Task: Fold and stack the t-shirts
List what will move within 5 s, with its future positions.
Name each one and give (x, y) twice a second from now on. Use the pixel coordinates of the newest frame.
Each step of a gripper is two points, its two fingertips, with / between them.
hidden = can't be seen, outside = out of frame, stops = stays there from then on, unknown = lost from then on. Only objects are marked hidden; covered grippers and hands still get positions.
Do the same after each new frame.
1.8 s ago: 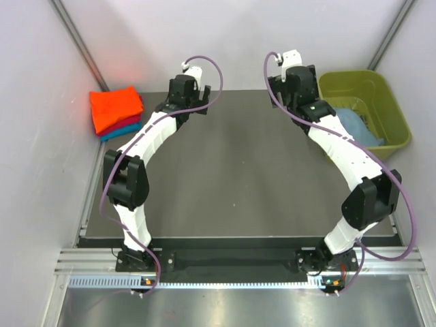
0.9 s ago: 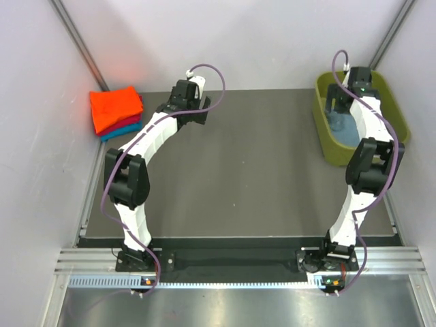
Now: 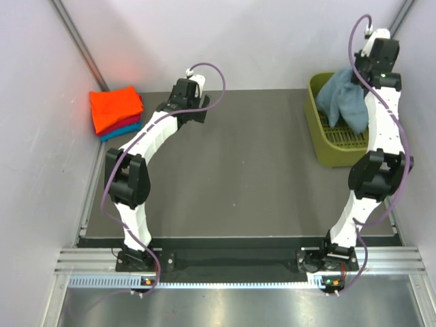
grey-blue t-shirt: (344, 99) (276, 68) (260, 108) (249, 138) (249, 138) (249, 138) (249, 138) (249, 138) (234, 117) (215, 92) (246, 126)
olive green plastic basket: (353, 119) (353, 119) (359, 117) stops
robot's left gripper: (180, 110)/(200, 115) (176, 110)/(196, 114) (172, 108)/(193, 112) (172, 111)/(193, 115) (167, 113)/(189, 117) (155, 122)/(176, 123) (154, 129)/(174, 128) (154, 130)/(175, 129) (154, 130)/(174, 128) (148, 131)/(167, 127) (148, 132)/(168, 129)
robot's right gripper: (356, 75)/(356, 75) (298, 26)/(298, 26) (273, 102)/(294, 91) (293, 113)/(314, 110) (261, 121)/(278, 106) (231, 148)/(242, 131) (218, 153)/(227, 135) (226, 153)/(231, 141) (223, 107)/(223, 107) (208, 31)/(208, 31) (295, 109)/(299, 106)

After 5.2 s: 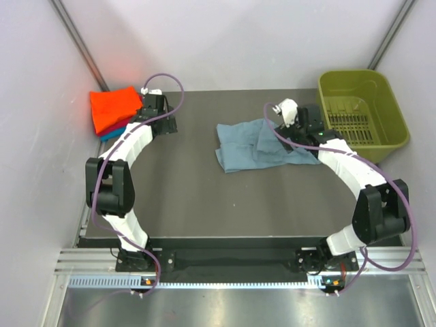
grey-blue t-shirt: (263, 145) (263, 145) (263, 145) (263, 145) (236, 125) (234, 121) (233, 155) (228, 169) (233, 169) stops
robot's left gripper: (152, 132)/(171, 129) (191, 139)/(206, 136) (210, 135)/(223, 132) (224, 137)/(224, 137) (199, 113)/(200, 113) (176, 97)/(176, 97) (172, 124)/(173, 124) (190, 150)/(190, 150) (182, 124)/(196, 126) (179, 127)/(193, 129) (180, 131)/(193, 133)
robot's right gripper: (287, 142)/(305, 129) (252, 136)/(265, 121) (252, 142)/(266, 127) (260, 138)/(263, 135) (265, 104)/(265, 104) (289, 84)/(289, 84) (292, 122)/(293, 121) (271, 139)/(271, 139) (272, 121)/(284, 113) (267, 167)/(275, 156) (263, 191)/(266, 177)

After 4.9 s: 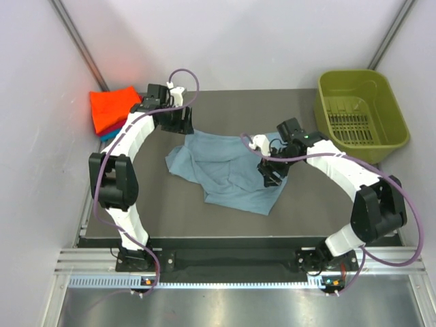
grey-blue t-shirt: (233, 169) (233, 169) (233, 169) (233, 168) (234, 167) (236, 163) (238, 158) (242, 153) stops
robot's left gripper: (180, 131)/(193, 133) (180, 131)/(193, 133) (180, 131)/(193, 133) (179, 132)/(193, 133) (177, 132)/(191, 134) (176, 138)/(189, 140) (183, 152)/(185, 153) (178, 151)/(178, 151) (172, 171)/(184, 171) (176, 153)/(187, 153) (162, 158)/(171, 155)
robot's right gripper: (265, 185)/(270, 172) (268, 196)/(270, 182) (268, 194)/(270, 184) (268, 181)/(268, 181) (269, 123)/(269, 123) (279, 88)/(279, 88) (282, 73)/(282, 73) (286, 66)/(286, 66) (289, 58)/(289, 58) stops

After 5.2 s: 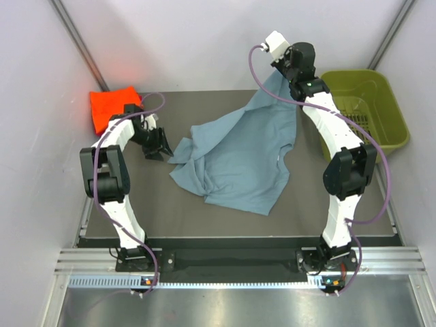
grey-blue t-shirt: (240, 153) (240, 153) (240, 153) (239, 152) (237, 150) (253, 143) (298, 153) (347, 176) (315, 172) (275, 169) (237, 177)
robot's left gripper: (164, 160)/(173, 155) (165, 163)/(173, 159) (168, 161)/(172, 159) (172, 159)/(172, 159) (164, 124)/(164, 124) (143, 92)/(143, 92) (105, 92)/(105, 92) (112, 102)/(115, 103) (138, 129)/(148, 128) (128, 128)/(139, 127) (147, 145)/(157, 144)
robot's right gripper: (290, 59)/(290, 59) (289, 62)/(289, 62) (289, 63)/(289, 63) (289, 63)/(289, 63) (297, 58)/(297, 58) (348, 43)/(348, 43) (411, 70)/(411, 70) outside (305, 58)/(305, 58) outside (253, 94)/(253, 94)

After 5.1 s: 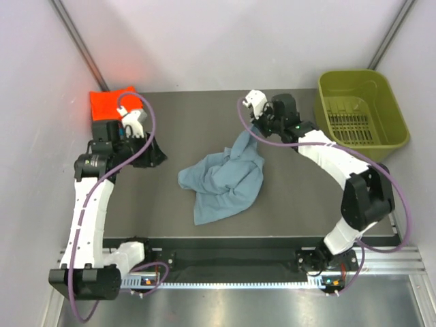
grey-blue t-shirt: (226, 179) (236, 169) (236, 169) (236, 169) (236, 169) (236, 169) (240, 163) (245, 152) (245, 135) (260, 129) (265, 157)
robot's left gripper: (157, 157)/(167, 157) (188, 181)/(194, 189) (197, 206)/(201, 214) (200, 218)/(203, 226) (203, 219)/(207, 225) (200, 219)/(204, 225) (201, 221)/(201, 221) (205, 182)/(205, 182) (165, 111)/(165, 111) (108, 58)/(108, 58) (46, 35)/(46, 35)
robot's right gripper: (257, 123)/(257, 123) (276, 97)/(276, 97) (278, 98)/(278, 98) (278, 98)/(278, 98) (278, 98)/(278, 98) (277, 98)/(277, 98) (281, 96)/(281, 96) (308, 78)/(308, 78) (347, 52)/(347, 52) (409, 58)/(409, 58) outside

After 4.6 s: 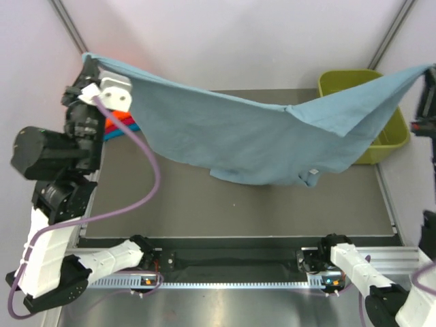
grey-blue t-shirt: (264, 129) (265, 164) (252, 205) (238, 198) (233, 175) (229, 160) (229, 155) (229, 154) (239, 120) (263, 115) (274, 156)
robot's left gripper: (93, 55)/(93, 55) (46, 35)/(46, 35) (168, 125)/(168, 125) (168, 129)/(168, 129) (167, 112)/(167, 112) (154, 102)/(154, 102) (153, 97)/(153, 97) (157, 93)/(157, 93) (150, 62)/(150, 62) (139, 75)/(139, 75) (88, 77)/(88, 77)
robot's right gripper: (434, 60)/(434, 60) outside (341, 73)/(341, 73) (290, 102)/(290, 102) (286, 77)/(286, 77) (278, 67)/(278, 67) (282, 59)/(282, 59) (284, 59)/(284, 59) (301, 20)/(301, 20) (384, 14)/(384, 14) outside

